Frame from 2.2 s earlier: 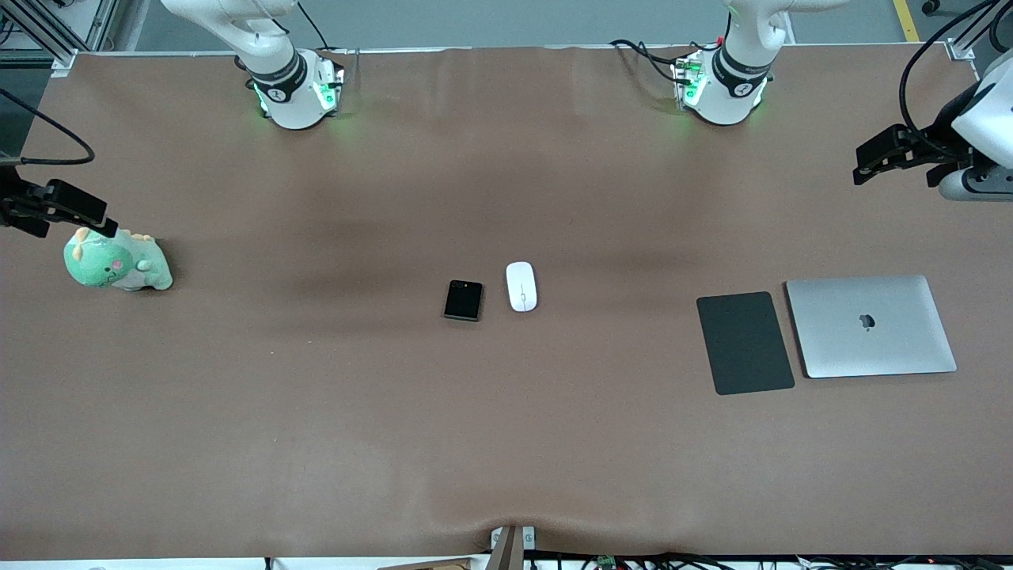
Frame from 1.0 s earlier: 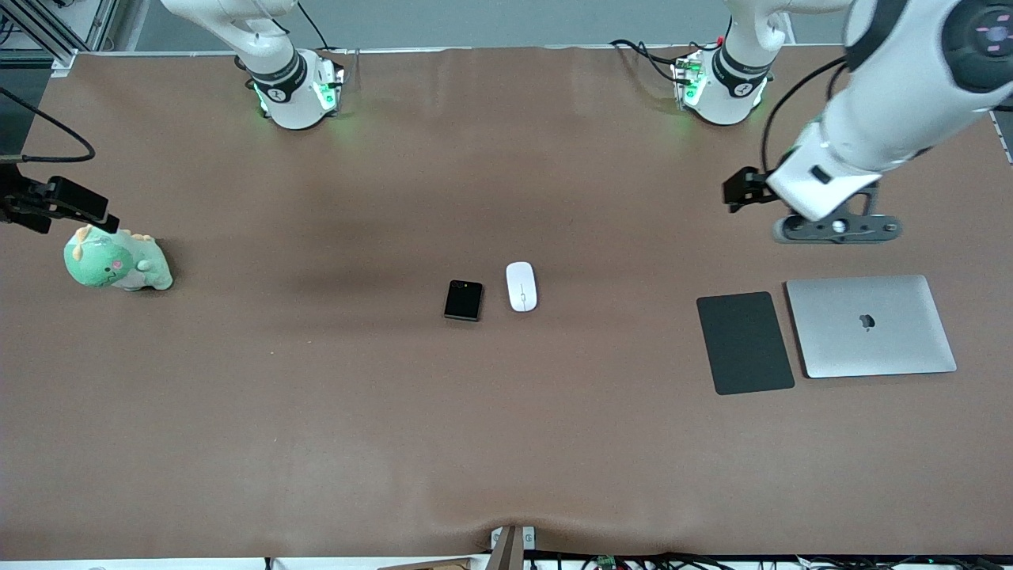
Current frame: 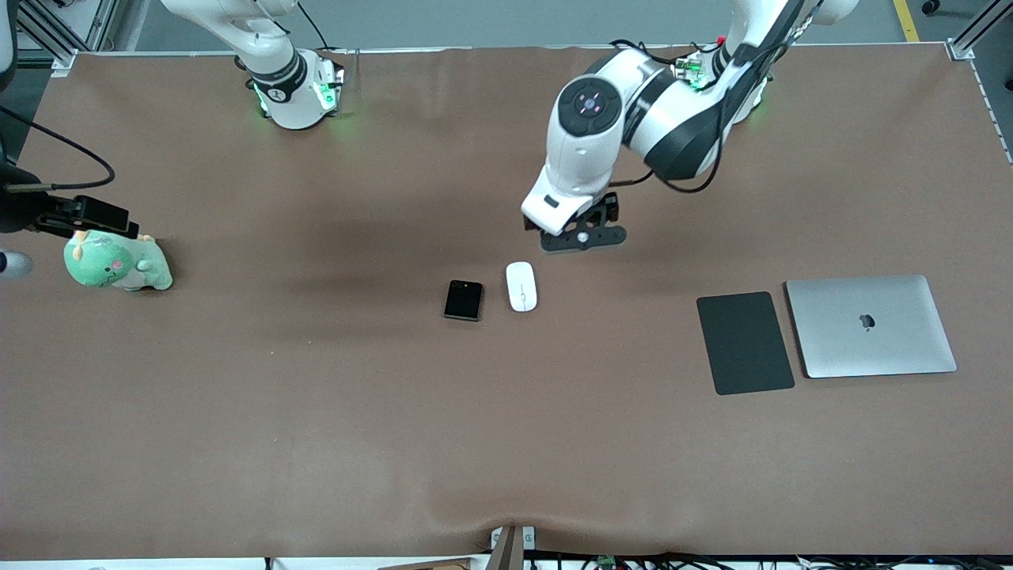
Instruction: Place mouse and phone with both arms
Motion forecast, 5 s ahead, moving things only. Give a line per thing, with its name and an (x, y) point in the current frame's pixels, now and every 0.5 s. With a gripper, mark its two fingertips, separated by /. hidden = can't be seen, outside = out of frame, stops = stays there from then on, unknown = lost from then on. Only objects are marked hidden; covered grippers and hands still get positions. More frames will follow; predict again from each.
white computer mouse: (521, 287) (521, 287) (521, 287) (521, 287) (521, 287) (526, 290) (555, 305) (571, 314) hidden hidden hidden
robot's left gripper: (544, 232)/(593, 227) (507, 263)/(551, 257) (494, 277)/(535, 271) (501, 282)/(541, 277) (503, 283)/(542, 277) (508, 286)/(533, 281) (514, 291)/(542, 285) (584, 318)/(615, 310) (660, 334)/(692, 327) (702, 328)/(733, 324) (721, 340)/(750, 335)
robot's right gripper: (76, 231)/(135, 232) (111, 240)/(166, 240) (150, 241)/(202, 238) (176, 247)/(225, 243) (216, 253)/(258, 249) (273, 259)/(316, 258) (322, 262)/(365, 263) (369, 268)/(411, 270) (419, 270)/(459, 277) (432, 282)/(470, 290) (444, 291)/(480, 299)

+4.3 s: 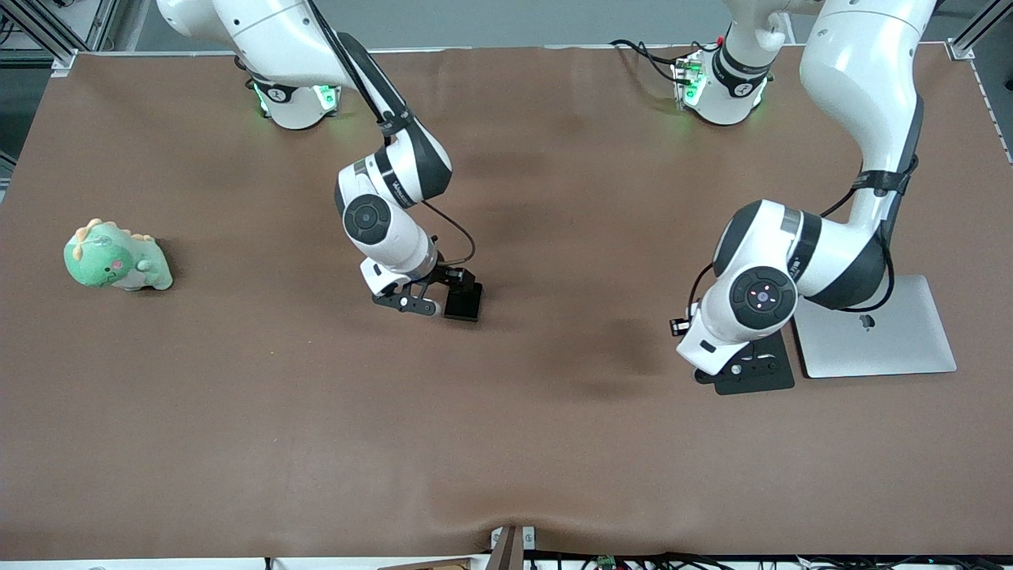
small black phone: (464, 301) (464, 301) (464, 301) (453, 300) (413, 295) (345, 291) (288, 288) (248, 285) (242, 282) (237, 280) (234, 279)
robot's left gripper: (687, 330)/(719, 325) (715, 334)/(745, 330) (727, 342)/(756, 337) (735, 348)/(763, 343) (728, 348)/(756, 345) (724, 354)/(768, 350) (738, 345)/(786, 338) (762, 319)/(818, 309) (801, 256)/(865, 250) (865, 197)/(935, 200) (880, 167)/(952, 171)
robot's right gripper: (426, 278)/(465, 286) (440, 285)/(477, 294) (448, 293)/(481, 300) (442, 290)/(473, 297) (401, 288)/(433, 296) (333, 283)/(365, 285) (265, 289)/(295, 286) (226, 281)/(255, 277) (219, 276)/(248, 273) (215, 275)/(250, 271) (201, 301)/(239, 295)

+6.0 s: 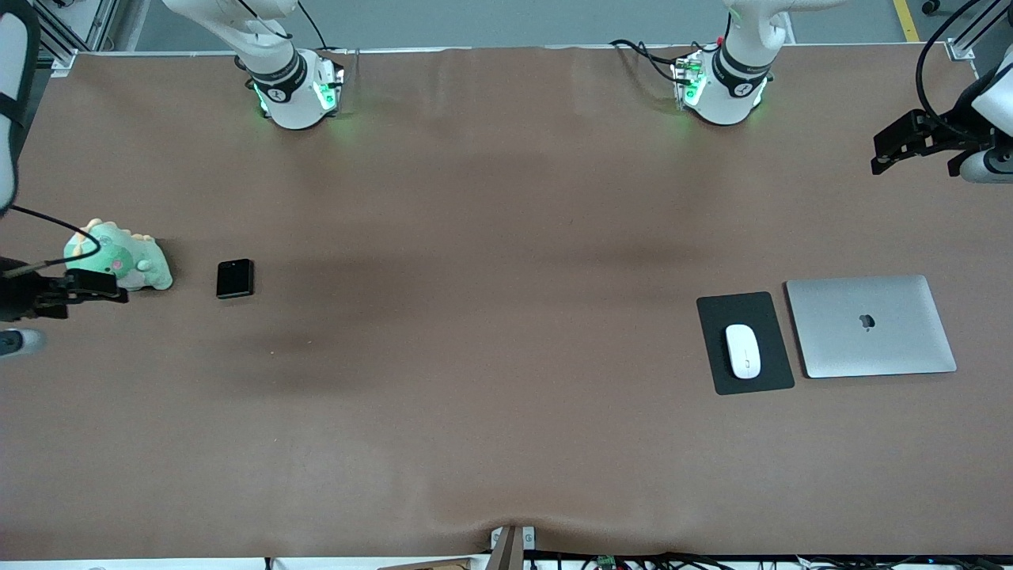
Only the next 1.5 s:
robot's left gripper: (875, 170)/(947, 171) (874, 179)/(944, 183) (874, 179)/(945, 184) (865, 188)/(933, 193)
robot's right gripper: (66, 311)/(123, 297) (0, 264)/(70, 247) (19, 189)/(86, 175) (57, 170)/(120, 155)

